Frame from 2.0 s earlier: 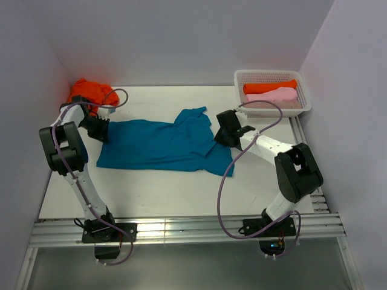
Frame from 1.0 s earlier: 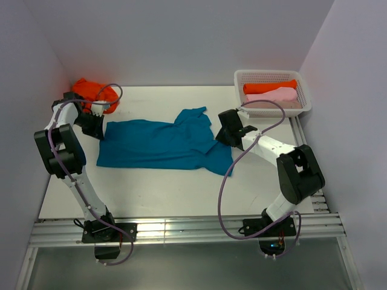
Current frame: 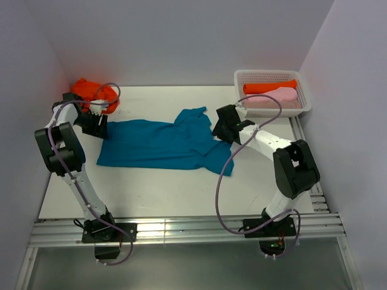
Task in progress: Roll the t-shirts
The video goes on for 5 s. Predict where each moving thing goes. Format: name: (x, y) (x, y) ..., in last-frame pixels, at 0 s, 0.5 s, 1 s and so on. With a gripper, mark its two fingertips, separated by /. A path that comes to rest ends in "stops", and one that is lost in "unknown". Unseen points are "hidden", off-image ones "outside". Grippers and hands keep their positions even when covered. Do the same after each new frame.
teal t-shirt: (169, 144) (169, 144) (169, 144) (169, 144) (169, 144) (169, 144) (169, 144) (168, 149) (165, 155) stops
robot's left gripper: (99, 136)/(108, 138) (83, 144)/(95, 146) (93, 158)/(103, 159) (97, 163)/(107, 164) (96, 161)/(107, 162) (94, 161)/(105, 163) (103, 164)/(105, 164) (100, 167)/(100, 167) (95, 175)/(95, 175) (82, 162)/(89, 163) (83, 147)/(90, 149)
robot's right gripper: (216, 134)/(224, 138) (230, 159)/(238, 165) (227, 166)/(234, 174) (229, 169)/(229, 170) (230, 164)/(230, 164) (230, 161)/(230, 161) (233, 163)/(233, 163) (237, 167)/(237, 167) (232, 184)/(232, 184) (223, 160)/(231, 164) (205, 111)/(211, 114)

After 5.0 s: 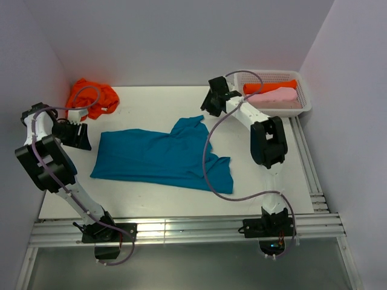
robot's left gripper: (83, 147)/(91, 148) (84, 146)/(91, 148) (85, 148)/(92, 149) (86, 149)/(93, 150) (87, 150)/(93, 151) (88, 152)/(94, 153) (89, 154)/(95, 155) (91, 155)/(97, 156) (94, 157)/(99, 158) (93, 155)/(100, 157) (99, 147)/(106, 150)
robot's right gripper: (203, 110)/(210, 114) (198, 116)/(204, 119) (200, 118)/(200, 118) (197, 105)/(197, 105) (189, 98)/(197, 99) (204, 120)/(212, 122) (196, 121)/(203, 124) (199, 123)/(199, 123) (211, 117)/(211, 117) (211, 115)/(218, 117) (217, 139)/(225, 142)

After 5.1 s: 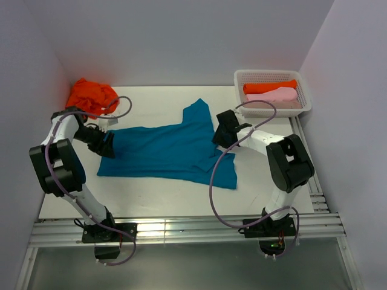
robot's left gripper: (108, 153)/(114, 157) (114, 166)/(119, 169) (113, 167)/(119, 170) (113, 167)/(119, 170) (113, 165)/(119, 168) (92, 150)/(102, 153) (92, 166)/(103, 164) (94, 173)/(106, 171) (98, 172)/(107, 170) (107, 173)/(107, 173) (104, 167)/(104, 167)
robot's right gripper: (215, 142)/(223, 145) (216, 142)/(216, 142) (220, 128)/(223, 129) (224, 137)/(227, 138) (231, 153)/(239, 157) (231, 174)/(240, 181) (230, 186)/(237, 194) (226, 184)/(232, 190) (225, 183)/(230, 188) (226, 184)/(230, 188) (232, 181)/(232, 181)

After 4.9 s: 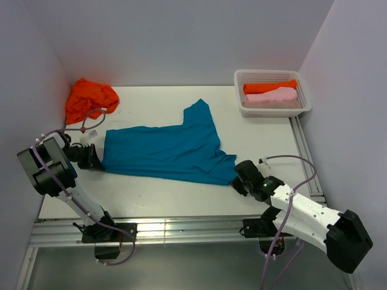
teal t-shirt: (172, 150) (171, 134) (165, 121) (170, 112) (168, 96) (171, 88) (175, 105) (175, 135) (174, 145) (173, 150) (173, 152)
robot's left gripper: (104, 169)/(104, 169) (94, 134)/(94, 134) (82, 96)/(82, 96) (73, 79)/(73, 79) (87, 68)/(87, 68) (84, 50)/(84, 50) (107, 129)/(107, 129) (107, 159)/(107, 159) (103, 168)/(103, 168) (96, 172)/(101, 174) (83, 151)/(90, 154)
robot's right gripper: (231, 183)/(231, 183) (240, 135)/(240, 135) (254, 115)/(254, 115) (264, 106)/(264, 106) (244, 79)/(244, 79) (250, 53)/(250, 53) (241, 137)/(241, 137) (231, 173)/(231, 173) (233, 189)/(233, 189) (233, 192)/(238, 197) (230, 173)/(237, 178)

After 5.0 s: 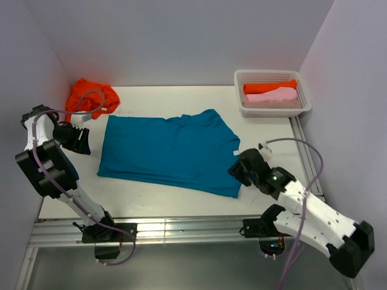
robot's left gripper: (84, 150)/(91, 153) (103, 142)/(109, 147) (106, 145)/(112, 149) (107, 149)/(112, 153) (108, 151)/(112, 154) (110, 155)/(111, 156) (111, 154)/(111, 154) (107, 146)/(107, 146) stops
robot's right gripper: (229, 171)/(236, 175) (225, 157)/(231, 161) (225, 156)/(231, 159) (226, 158)/(231, 161) (225, 158)/(231, 162) (225, 159)/(231, 162) (226, 159)/(232, 162) (225, 158)/(230, 161) (228, 159)/(234, 162) (229, 162)/(235, 165) (232, 163)/(233, 164)

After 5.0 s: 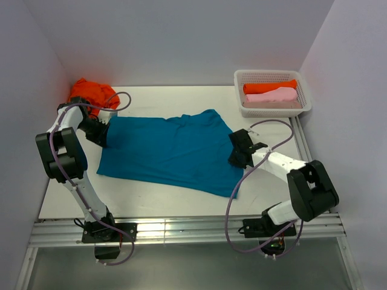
robot's right gripper: (232, 163)/(233, 164) (231, 162)/(236, 164) (232, 164)/(233, 165) (233, 165)/(233, 165) (231, 165)/(232, 165) (232, 165)/(232, 165) (232, 163)/(234, 164) (231, 165)/(232, 166) (233, 164)/(233, 164) (236, 160)/(236, 160) (237, 152)/(237, 152)

